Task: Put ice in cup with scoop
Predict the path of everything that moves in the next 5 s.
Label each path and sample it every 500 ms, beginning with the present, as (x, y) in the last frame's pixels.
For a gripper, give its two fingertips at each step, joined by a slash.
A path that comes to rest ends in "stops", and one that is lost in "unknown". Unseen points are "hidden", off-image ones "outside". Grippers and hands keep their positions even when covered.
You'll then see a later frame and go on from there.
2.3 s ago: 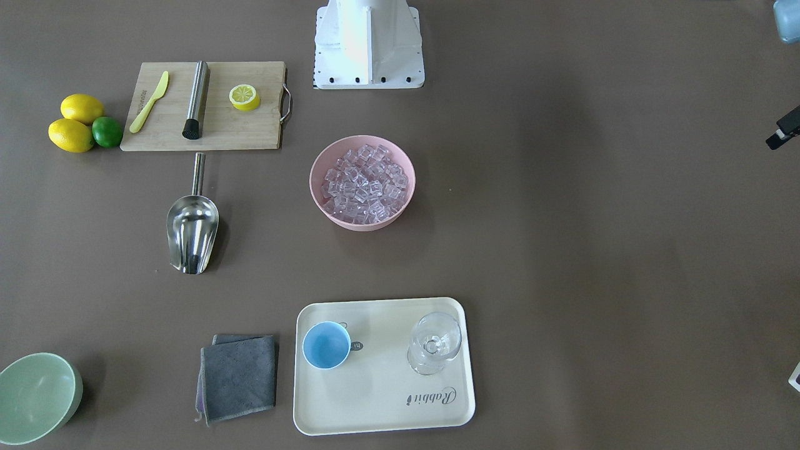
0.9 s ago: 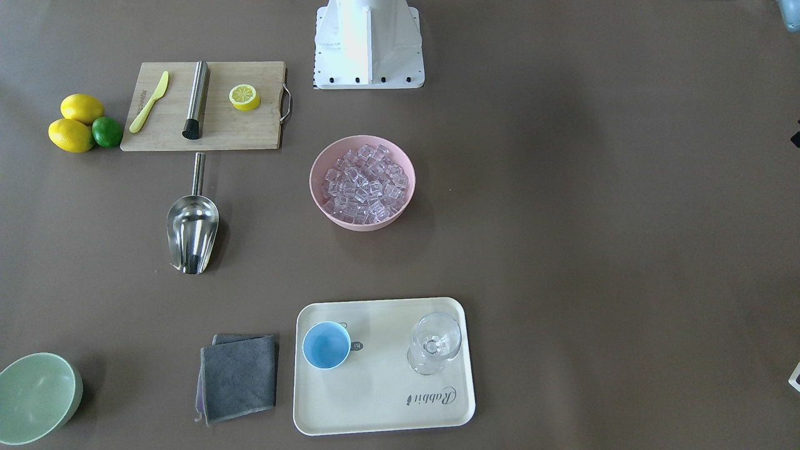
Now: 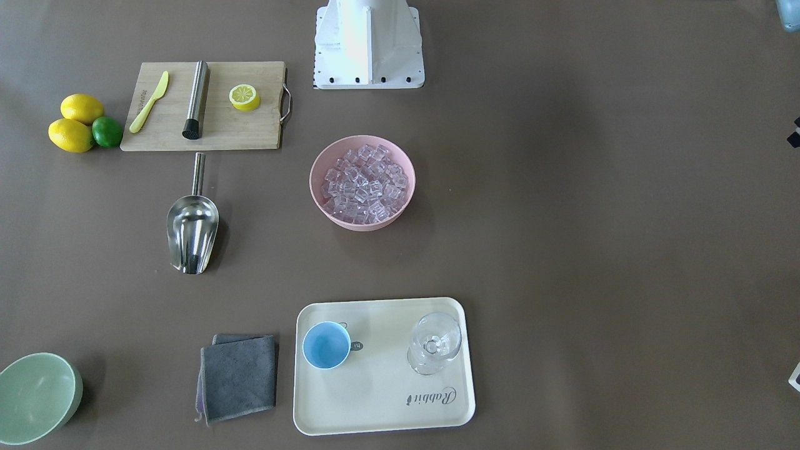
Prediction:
robot's left gripper: outside/(791, 137) outside/(790, 137) outside/(788, 137) (795, 149)/(750, 149) (723, 172)/(677, 157) (667, 187)/(624, 163) (615, 197)/(576, 167) (558, 202)/(524, 168) (525, 218)/(501, 180) (487, 219)/(471, 181) (459, 221)/(447, 185)
robot's right gripper: outside outside outside (83, 175)/(31, 180) (170, 169)/(121, 173) (207, 162)/(161, 166) (215, 164)/(170, 169) (221, 174)/(177, 178) (221, 174)/(180, 177) (213, 177)/(190, 178) (207, 177)/(197, 178)

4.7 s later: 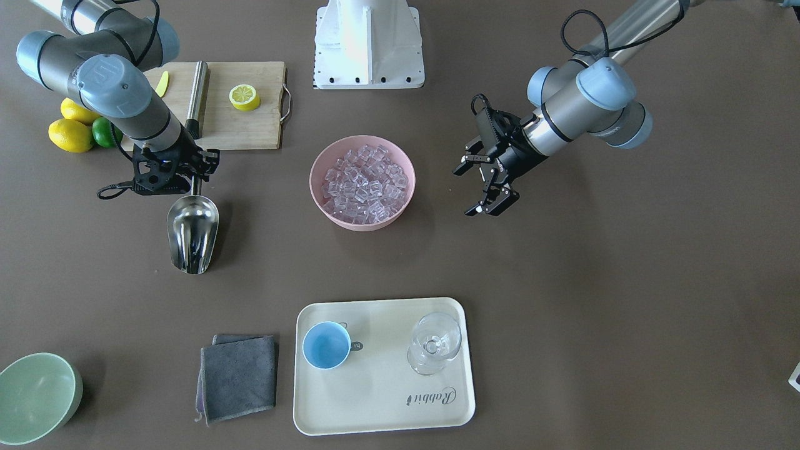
metal scoop: (194, 224) (194, 224) (182, 221) (170, 217) (168, 203) (170, 187) (199, 158) (229, 128) (258, 114) (287, 120) (301, 117)
robot's left gripper: (474, 218)/(460, 181) (447, 222)/(436, 186) (443, 225)/(432, 190) (442, 226)/(430, 191) (440, 229)/(428, 194) stops
robot's right gripper: (208, 178)/(196, 178) (207, 176)/(197, 177) (197, 166)/(186, 168) (147, 180)/(136, 185) (130, 173)/(119, 180) (126, 151)/(117, 159) (157, 104)/(149, 113) (190, 75)/(183, 84) (223, 63)/(215, 71) (248, 70)/(239, 77) (262, 65)/(254, 73)

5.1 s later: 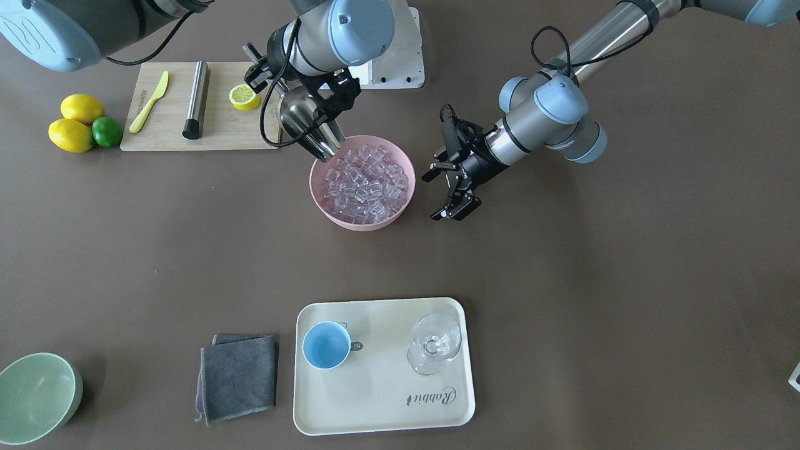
metal scoop: (304, 116) (311, 123) (319, 130) (325, 137) (330, 145) (334, 152) (338, 161) (341, 168) (346, 169) (351, 168) (356, 164)
robot's right gripper: (266, 65)/(258, 72) (272, 70)/(265, 77) (278, 82)/(271, 89) (287, 93)/(280, 100) (294, 108)/(287, 115) (300, 123)/(294, 130) (301, 139)/(296, 147) (298, 144)/(294, 152) (298, 150)/(294, 158) stops

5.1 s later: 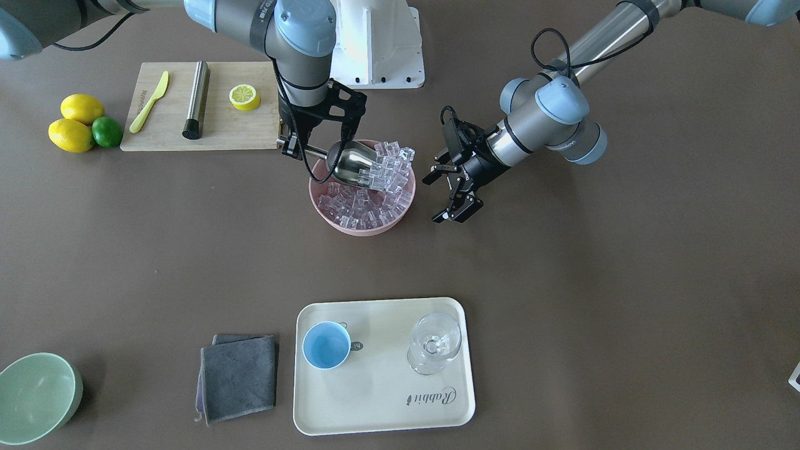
metal scoop: (358, 162) (359, 156) (360, 150) (359, 146) (359, 142) (357, 141) (352, 144) (348, 146) (302, 182) (284, 197) (270, 209)
robot's left gripper: (436, 227)/(425, 193) (437, 227)/(426, 193) (438, 224)/(427, 190) (442, 221)/(432, 187) (452, 215)/(440, 180) (475, 197)/(461, 162) (533, 176)/(511, 142) (622, 168)/(589, 136) (718, 157)/(674, 129) outside/(750, 126) outside
robot's right gripper: (301, 149)/(298, 158) (298, 155)/(296, 163) (304, 144)/(302, 153) (302, 141)/(300, 150) (305, 140)/(303, 149) (306, 141)/(304, 151) (302, 145)/(300, 154) (296, 148)/(293, 158) (272, 159)/(266, 169) (243, 168)/(233, 175) (241, 172)/(229, 176)

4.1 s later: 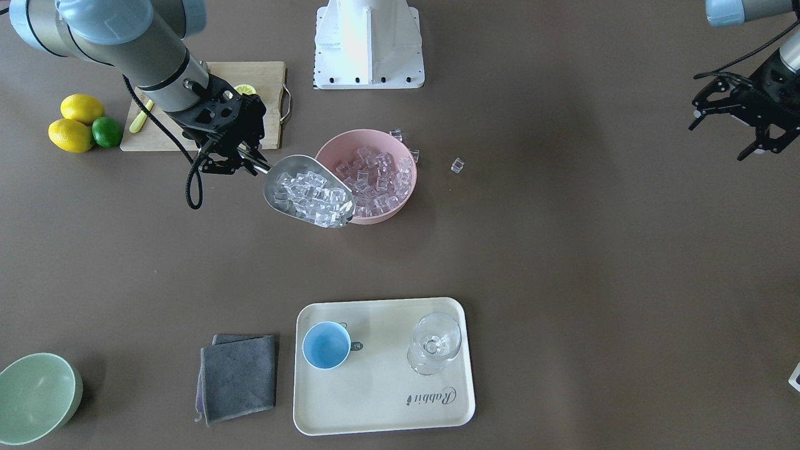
metal scoop: (298, 186) (283, 198) (268, 210) (254, 222) (271, 239) (287, 256) (303, 273) (307, 277) (311, 280) (313, 274) (314, 268)
robot's left gripper: (727, 155)/(682, 128) outside/(758, 126) outside outside stops
robot's right gripper: (268, 161)/(262, 170) (242, 169)/(231, 175) (242, 171)/(230, 176) (260, 172)/(248, 176) (284, 191)/(272, 195) (292, 203)/(280, 207) (297, 219)/(285, 222) (306, 220)/(294, 223) (306, 213)/(294, 215) (305, 207)/(294, 210) (307, 197)/(296, 199)

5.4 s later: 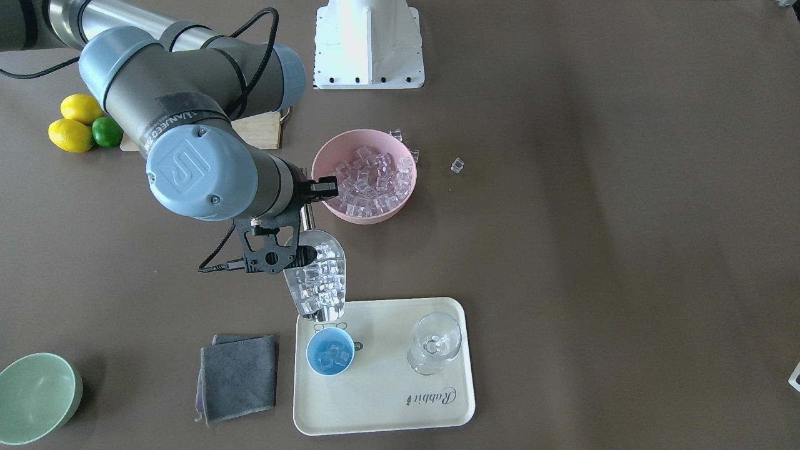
metal scoop: (315, 264) (318, 262) (321, 261) (322, 258) (320, 256) (319, 253) (304, 242) (224, 213) (183, 205) (167, 208) (177, 215)
robot's right gripper: (314, 195)/(302, 196) (321, 195)/(308, 197) (325, 191)/(313, 193) (325, 190)/(313, 192) (326, 184)/(314, 186) (322, 183)/(310, 184) (284, 162)/(272, 165) (218, 143)/(207, 145) (184, 150)/(173, 151) (181, 159)/(170, 160) (191, 166)/(181, 167)

